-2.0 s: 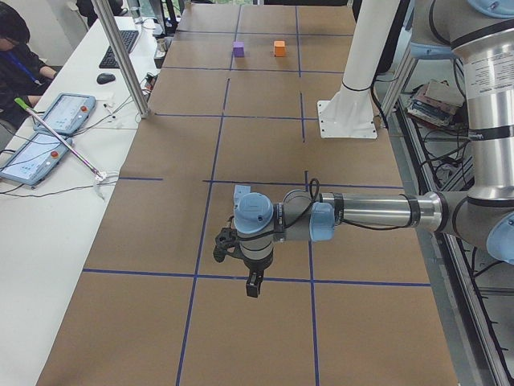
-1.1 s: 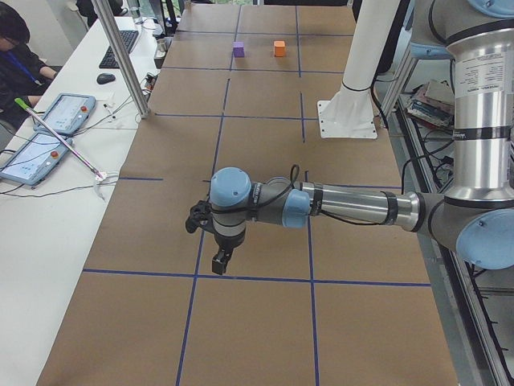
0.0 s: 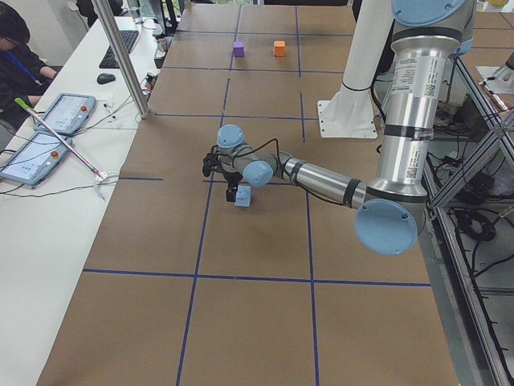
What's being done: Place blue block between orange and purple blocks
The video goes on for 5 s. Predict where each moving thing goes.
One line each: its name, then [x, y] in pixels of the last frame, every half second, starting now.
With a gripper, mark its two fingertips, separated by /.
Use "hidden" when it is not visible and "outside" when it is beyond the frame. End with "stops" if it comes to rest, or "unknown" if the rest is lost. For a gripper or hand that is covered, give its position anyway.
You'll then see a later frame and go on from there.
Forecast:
light blue block: [243, 195] [243, 195] [243, 195] [243, 180] [244, 145] [245, 115] [248, 115] [251, 114] stops
robot's left gripper: [233, 201]/[238, 182] [239, 201]/[243, 183] [242, 207]/[246, 192] [238, 194]/[241, 183] [236, 151]/[239, 142] [248, 121]/[248, 113] [254, 120]/[255, 112] [250, 118]/[251, 107] [234, 122]/[236, 110] [220, 161]/[228, 146] [215, 233]/[227, 211]
robot's right gripper: [272, 4]/outside [272, 4]/outside [272, 4]/outside [273, 4]/outside [273, 4]/outside [273, 4]/outside [273, 4]/outside [273, 4]/outside [272, 4]/outside [268, 3]/outside [257, 14]/[256, 8]

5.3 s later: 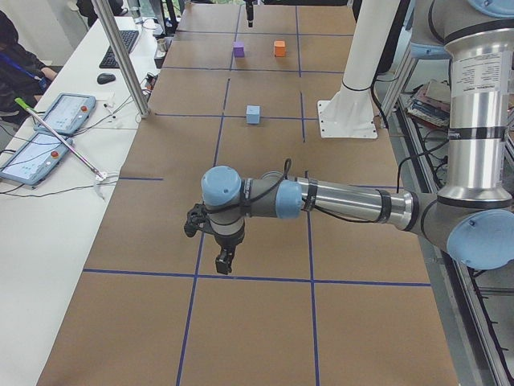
light blue block: [253, 114] [253, 114] [253, 114] [253, 114] [253, 114] [252, 113] [247, 105] [250, 82] [253, 59] [257, 47] [259, 48]
robot's left gripper: [228, 269]/[238, 242] [250, 285]/[257, 256] stops
robot's right gripper: [253, 30]/[252, 23] [253, 72]/[253, 63] [250, 102]/[252, 91] [249, 114]/[251, 102] [252, 121]/[253, 108] [253, 121]/[254, 111] [246, 110]/[247, 103] [242, 81]/[242, 74] [251, 57]/[250, 51] [260, 51]/[259, 45] [261, 50]/[260, 42]

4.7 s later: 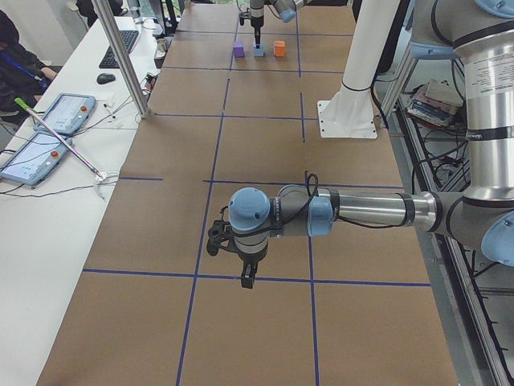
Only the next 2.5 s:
robot's right gripper: [261, 51]/[260, 45] [260, 49]/[260, 41] [258, 28]/[257, 21] [267, 5]/outside [272, 4]/outside [272, 4]/outside

